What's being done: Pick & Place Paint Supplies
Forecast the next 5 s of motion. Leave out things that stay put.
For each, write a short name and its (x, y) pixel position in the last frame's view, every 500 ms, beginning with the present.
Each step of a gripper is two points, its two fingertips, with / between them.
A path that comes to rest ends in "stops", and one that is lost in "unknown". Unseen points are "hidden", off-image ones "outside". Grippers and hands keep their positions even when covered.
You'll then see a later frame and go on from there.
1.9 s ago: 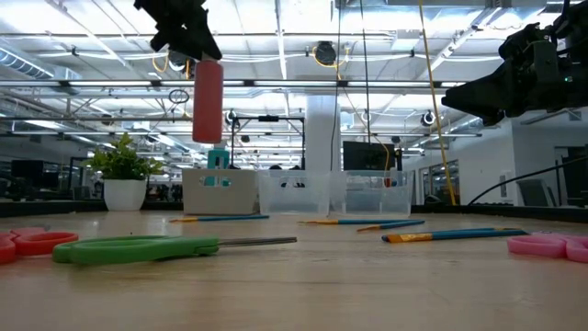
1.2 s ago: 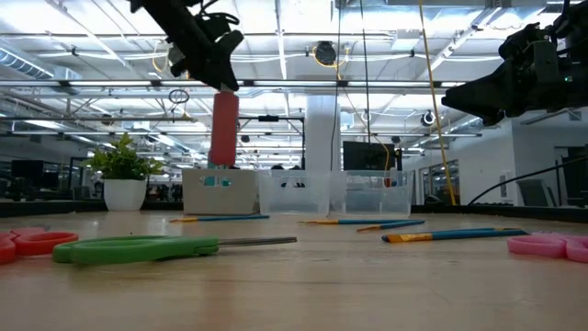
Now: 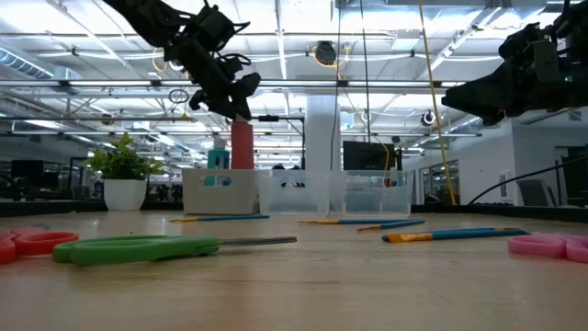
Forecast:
red paint bottle: (243, 153) (243, 169) (243, 171) (242, 174) stops
robot's left gripper: (242, 118)/(250, 117) (244, 134)/(252, 133) (244, 135)/(252, 134) (241, 141)/(249, 140) (242, 142)/(250, 142) (239, 143)/(252, 142) (241, 133)/(255, 131) (245, 90)/(258, 85) (234, 39)/(243, 27) (204, 19)/(206, 2) (162, 36)/(156, 23)

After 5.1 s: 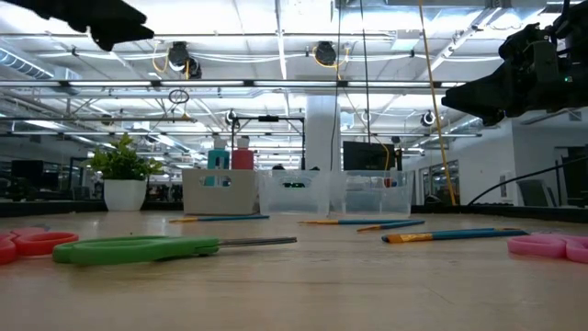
robot's left gripper: (154, 36)/(146, 22) (134, 46)/(124, 31) (132, 45)/(122, 28) (139, 57)/(130, 41) (142, 47)/(133, 29) (142, 45)/(134, 26) (143, 40)/(137, 22) (143, 41)/(137, 22) (143, 38)/(137, 19) stops
robot's right gripper: (449, 104)/(446, 109) (448, 99)/(446, 104) (456, 43)/(449, 57) outside outside/(491, 11) outside outside outside outside outside outside

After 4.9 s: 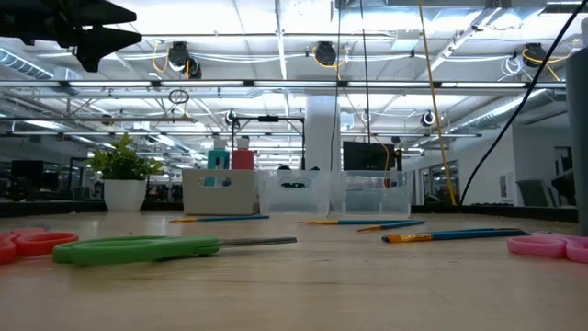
dark gray paint bottle: (585, 141) (584, 140) (583, 139) (559, 80) (494, 53) (402, 72) (388, 80) (377, 87) (365, 94) (354, 99) (349, 95)
robot's left gripper: (143, 37)/(137, 18) (143, 34)/(137, 15) (143, 34)/(137, 14) (143, 26)/(136, 4) (142, 22)/(136, 0) (147, 18)/outside (184, 3)/outside (200, 4)/outside (253, 9)/outside (322, 41)/(328, 25) (340, 45)/(346, 29)
robot's right gripper: outside outside outside/(581, 203) outside/(586, 158) (456, 77)/(448, 95) (378, 102)/(379, 112) (370, 107)/(371, 118) (351, 126)/(351, 133) (350, 127)/(349, 134) (356, 135)/(355, 143) (356, 135)/(356, 143)

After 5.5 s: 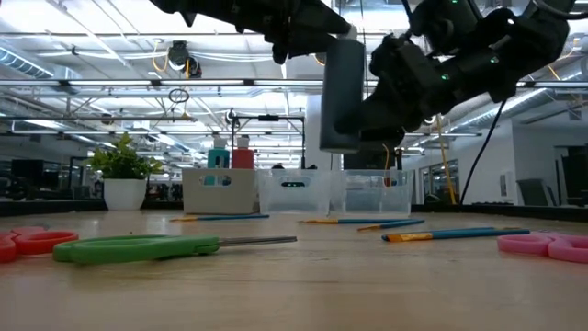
dark gray paint bottle: (343, 92) (334, 96) (335, 97) (339, 112) (340, 119) (340, 120) (341, 120) (313, 116) (283, 115) (252, 117) (221, 119)
robot's left gripper: (340, 45)/(346, 29) (337, 53)/(343, 38) (340, 49)/(343, 30) (327, 54)/(333, 35) (336, 74)/(342, 62) (335, 71)/(341, 58) (337, 67)/(340, 58) (327, 62)/(330, 55) (284, 67)/(289, 65) (250, 61)/(256, 59) (217, 77)/(225, 75)
robot's right gripper: (337, 124)/(338, 134) (330, 129)/(332, 138) (332, 132)/(334, 140) (340, 150)/(341, 157) (341, 152)/(342, 159) (342, 154)/(344, 161) (342, 154)/(343, 161) (340, 149)/(343, 161) (342, 149)/(345, 162) (341, 147)/(344, 160) (339, 145)/(343, 158)

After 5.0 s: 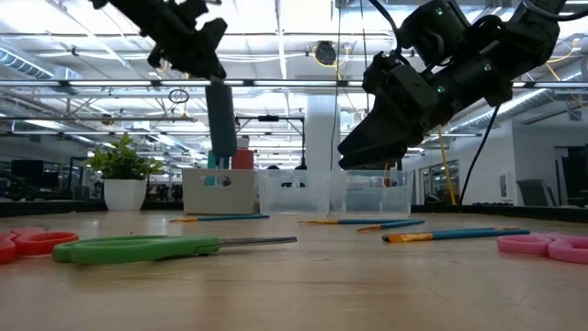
dark gray paint bottle: (221, 119) (231, 134) (236, 144) (235, 159) (237, 159) (236, 162) (240, 169) (243, 173) stops
robot's left gripper: (217, 77)/(225, 75) (230, 99)/(238, 97) (234, 102)/(241, 99) (234, 118)/(242, 116) (236, 120)/(244, 118) (235, 122)/(244, 120) (236, 123)/(245, 120) (244, 132)/(252, 130) (244, 132)/(252, 130) (242, 132)/(255, 129) (240, 117)/(256, 113)

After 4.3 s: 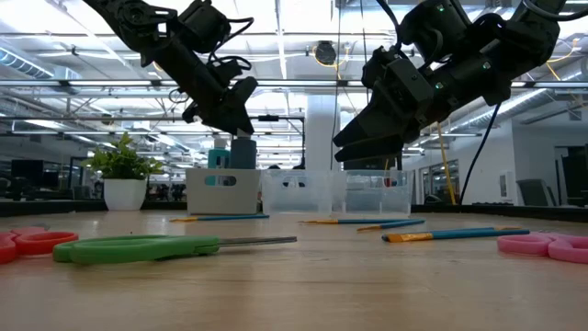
robot's left gripper: (243, 132)/(253, 130) (240, 127)/(256, 124) (239, 103)/(254, 96) (242, 84)/(255, 74) (242, 84)/(256, 74) (249, 54)/(247, 25) outside outside outside outside outside
robot's right gripper: (335, 138)/(339, 153) (335, 138)/(339, 153) (336, 140)/(340, 154) (339, 136)/(338, 150) (350, 126)/(336, 136) (346, 117)/(333, 130) (342, 111)/(331, 126) (339, 103)/(328, 119) (333, 106)/(327, 120) stops

